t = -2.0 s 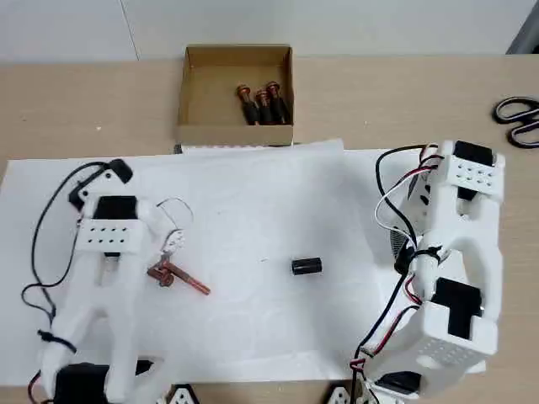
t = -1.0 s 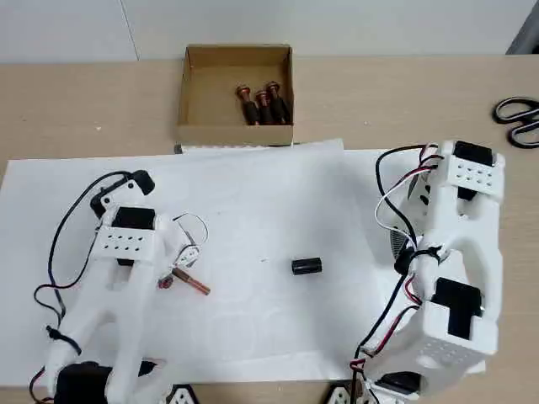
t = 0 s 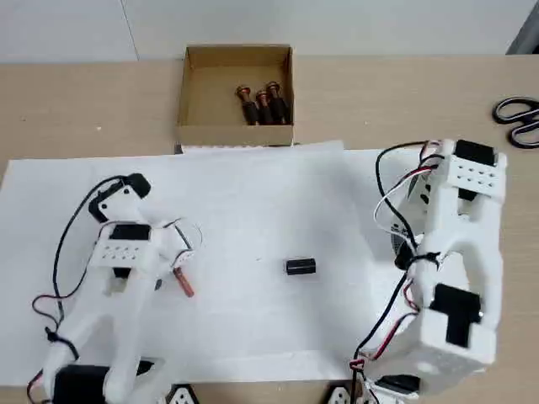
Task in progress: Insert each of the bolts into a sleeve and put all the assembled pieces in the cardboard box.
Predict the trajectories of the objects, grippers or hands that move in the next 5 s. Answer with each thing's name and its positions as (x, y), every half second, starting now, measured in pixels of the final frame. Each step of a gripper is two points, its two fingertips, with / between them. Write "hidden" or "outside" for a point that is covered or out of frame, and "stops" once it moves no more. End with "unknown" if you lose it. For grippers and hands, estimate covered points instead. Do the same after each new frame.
copper bolt: (176, 272) (164, 215) (165, 197) (166, 211) (181, 219) (206, 215) (217, 219) (228, 226) (232, 230) (239, 252) (240, 258)
black sleeve: (405, 256) (371, 221) (345, 253) (331, 263) (304, 256) (266, 257) (250, 262) (248, 262) (249, 262) (245, 262) hidden
left gripper: (164, 264)/(174, 258) (154, 207)/(165, 201) (156, 191)/(169, 188) (156, 201)/(173, 199) (168, 209)/(186, 204) (194, 207)/(210, 201) (204, 209)/(221, 204) (216, 216)/(232, 212) (219, 222)/(237, 218) (229, 244)/(248, 242) (230, 247)/(250, 246)
right gripper: (397, 252)/(414, 258) (362, 215)/(380, 222) (335, 255)/(355, 254) (318, 262)/(341, 258) (293, 253)/(313, 248) (258, 262)/(275, 251) (243, 268)/(260, 256) (241, 267)/(257, 253) (241, 268)/(257, 254) (237, 268)/(254, 252) (236, 267)/(253, 252)

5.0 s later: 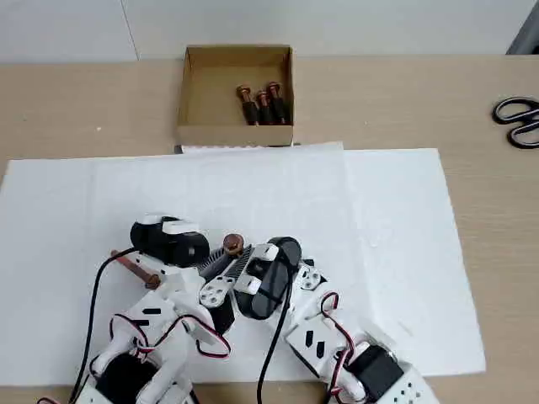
copper bolt: (240, 258) (245, 258) (256, 254) (276, 245) (308, 235) (312, 198) (293, 112) hidden hidden hidden (198, 99)
black sleeve: hidden (246, 260) (256, 255) (276, 247) (308, 238) (312, 200) (293, 114) hidden hidden hidden (198, 96)
left gripper: (230, 247)/(250, 246) (232, 250)/(254, 251) (235, 243)/(259, 262) (203, 231)/(224, 244) (164, 233)/(171, 233) (164, 245)/(171, 245) stops
right gripper: (236, 267)/(253, 252) (239, 265)/(255, 251) (248, 255)/(265, 238) (267, 247)/(285, 232) (298, 236)/(317, 229) (301, 198)/(321, 193) (284, 115)/(303, 110) (261, 82)/(280, 76) (234, 83)/(253, 76) (215, 84)/(236, 76) (223, 92)/(254, 82)

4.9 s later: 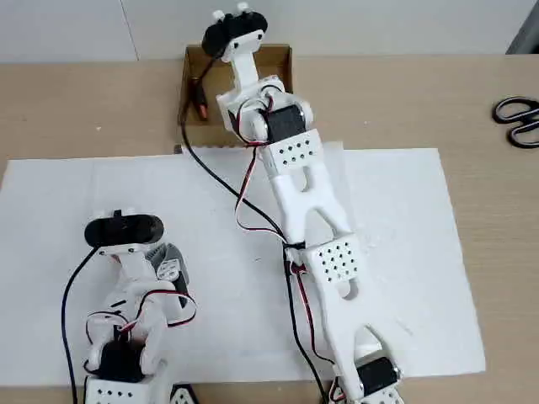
left gripper: (164, 245)/(171, 245) (164, 245)/(171, 245) (164, 245)/(171, 245) (164, 245)/(171, 245) (164, 245)/(171, 245) (164, 245)/(171, 245) (164, 245)/(171, 245) (164, 245)/(171, 245) (164, 245)/(171, 245) (145, 236)/(152, 236) (113, 220)/(120, 220)
right gripper: (221, 88)/(252, 77) (233, 111)/(262, 102) (259, 174)/(282, 170) (279, 231)/(295, 224) (291, 254)/(296, 237) (298, 267)/(297, 245) (300, 273)/(297, 252) (300, 275)/(298, 255) (301, 275)/(299, 257) (325, 273)/(325, 256) (363, 268)/(368, 253)

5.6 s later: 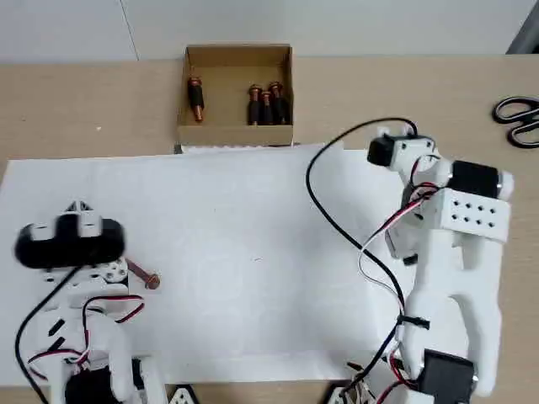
copper bolt: (136, 269) (136, 269) (136, 269) (136, 269) (136, 269) (136, 269) (137, 265) (146, 241) (152, 248) (154, 255) (156, 253)
left gripper: (75, 201)/(83, 201) (94, 181)/(104, 181) (108, 183)/(118, 187) (116, 220)/(121, 235) (124, 246)/(125, 268) (131, 256)/(132, 279) (138, 259)/(138, 272) (147, 236)/(147, 247) (155, 243)/(155, 254) (158, 250)/(158, 261) (163, 248)/(163, 259)
right gripper: (409, 263)/(420, 249) (406, 274)/(421, 264) (404, 280)/(422, 272) (405, 276)/(423, 269) stops

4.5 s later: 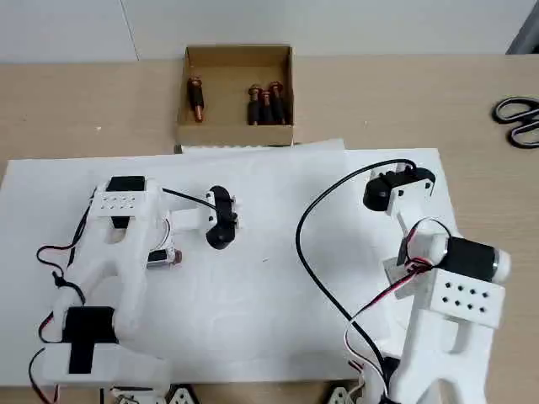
copper bolt: (154, 255) (156, 253) (155, 204) (155, 192) hidden hidden (145, 229) (170, 218) (195, 208) (221, 222) (226, 231)
black sleeve: hidden hidden hidden hidden hidden hidden (373, 232) (320, 240) (266, 247) (257, 252) (248, 260)
left gripper: (158, 250)/(158, 261) (163, 248)/(163, 259) (162, 199)/(162, 210) (157, 180)/(167, 189) (143, 194)/(155, 199) (133, 207)/(148, 207) (125, 220)/(144, 213) (150, 210)/(169, 202) (174, 200)/(195, 191) (200, 210)/(220, 204) (208, 217)/(227, 211)
right gripper: (405, 275)/(423, 268) (405, 275)/(423, 268) (406, 275)/(424, 268) (389, 266)/(408, 260) (387, 246)/(407, 241) (377, 234)/(397, 229) (363, 227)/(383, 223) (308, 239)/(329, 231) (253, 250)/(275, 238) (243, 255)/(264, 241) (234, 262)/(254, 245)

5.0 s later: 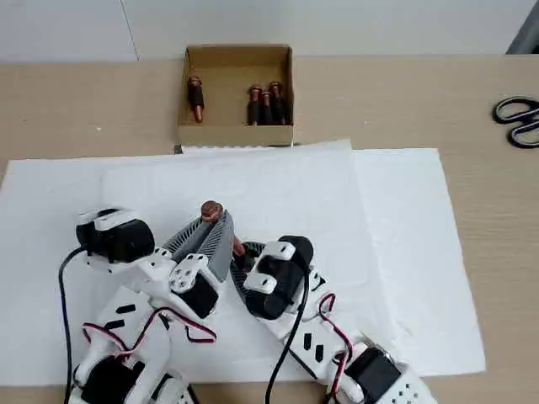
copper bolt: (226, 231) (234, 249) (235, 261) (237, 263) (241, 263) (252, 259) (271, 251) (315, 228) (343, 222) (351, 216) (359, 202)
black sleeve: (248, 260) (246, 262) (238, 265) (238, 265) (242, 264) (253, 260) (271, 252) (315, 230) (343, 224) (351, 218) (359, 203)
left gripper: (208, 217)/(227, 211) (219, 237)/(238, 234) (220, 251)/(242, 250) (224, 254)/(245, 256) (219, 251)/(242, 266) (189, 230)/(204, 238) (166, 215)/(174, 216) (168, 221)/(175, 221) (171, 224)/(178, 224) (166, 223)/(174, 223) (166, 223)/(174, 223)
right gripper: (234, 262)/(254, 245) (233, 263)/(252, 246) (229, 268)/(247, 251) (229, 269)/(247, 251) (232, 267)/(252, 249) (242, 260)/(262, 242) (259, 250)/(279, 234) (303, 227)/(324, 220) (332, 220)/(353, 215) (340, 211)/(362, 208) (347, 193)/(370, 191)

